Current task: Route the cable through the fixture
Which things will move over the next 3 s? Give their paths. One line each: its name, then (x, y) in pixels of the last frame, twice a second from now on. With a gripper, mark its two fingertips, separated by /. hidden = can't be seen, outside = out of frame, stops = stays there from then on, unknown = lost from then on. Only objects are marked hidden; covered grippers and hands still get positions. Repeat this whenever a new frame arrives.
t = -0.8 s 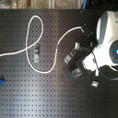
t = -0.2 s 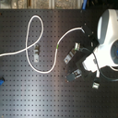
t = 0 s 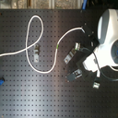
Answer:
robot's right gripper: (94, 55)/(95, 55) (100, 53)/(101, 52) (99, 53)/(100, 52) (97, 51)/(98, 50) (96, 53)/(97, 53) (96, 53)/(97, 53) (100, 49)/(101, 48)

